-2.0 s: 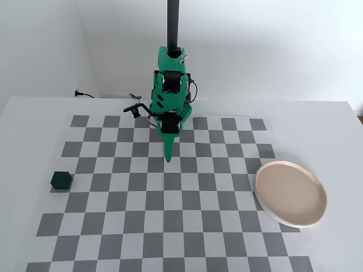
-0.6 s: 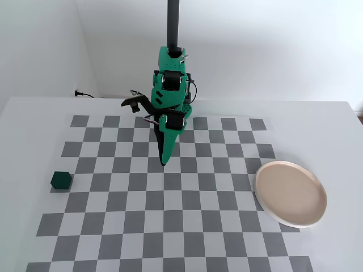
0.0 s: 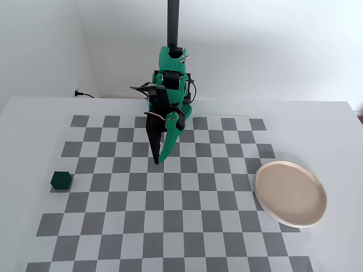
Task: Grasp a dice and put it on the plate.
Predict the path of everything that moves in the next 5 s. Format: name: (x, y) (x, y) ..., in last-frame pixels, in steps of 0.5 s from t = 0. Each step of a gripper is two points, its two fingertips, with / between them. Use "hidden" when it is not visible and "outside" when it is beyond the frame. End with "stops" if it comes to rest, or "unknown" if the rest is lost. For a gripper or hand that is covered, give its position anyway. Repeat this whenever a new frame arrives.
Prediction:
gripper: (158, 164)/(158, 164) (165, 166)/(171, 166) (168, 162)/(185, 162) (146, 167)/(168, 170) (97, 169)/(118, 178) (49, 160)/(64, 174) (25, 151)/(31, 167) (34, 155)/(40, 172) (43, 167)/(53, 184) (51, 174)/(61, 191) (49, 177)/(59, 195)

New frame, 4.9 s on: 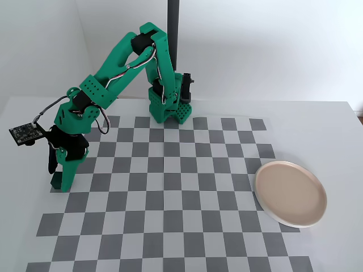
gripper: (51, 176)/(61, 193) (43, 177)/(53, 196) (48, 177)/(58, 196) (54, 178)/(65, 197) (54, 180)/(67, 197) (55, 179)/(69, 196) (57, 178)/(71, 195) (61, 181)/(72, 194) (62, 182)/(72, 193) (61, 185)/(72, 196) (62, 186)/(69, 193)

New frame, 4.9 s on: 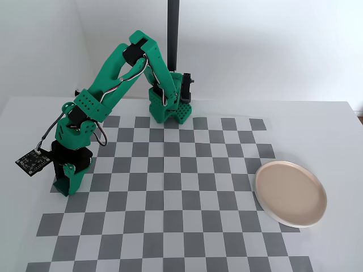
dark green cube: (64, 185) (65, 190) (79, 200) (133, 189) (206, 148) (234, 137) (262, 133) (288, 155) (312, 179) (307, 196) (305, 190)
gripper: (61, 186)/(69, 194) (63, 191)/(70, 198) (74, 203)/(84, 210) (124, 196)/(138, 200) (200, 157)/(215, 155) (234, 132)/(246, 127) (257, 144)/(267, 138) (282, 166)/(291, 160) (308, 186)/(317, 179) (311, 198)/(321, 190) (308, 197)/(323, 185)

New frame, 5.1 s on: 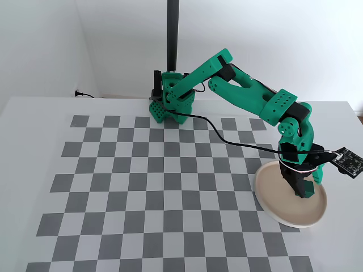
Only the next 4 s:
gripper: (305, 196)/(319, 185) (296, 185)/(312, 176) (263, 145)/(263, 145) (218, 100)/(218, 100) (183, 101)/(183, 101) (173, 117)/(173, 117) (169, 135)/(169, 135) (170, 146)/(170, 146) (166, 157)/(166, 157)

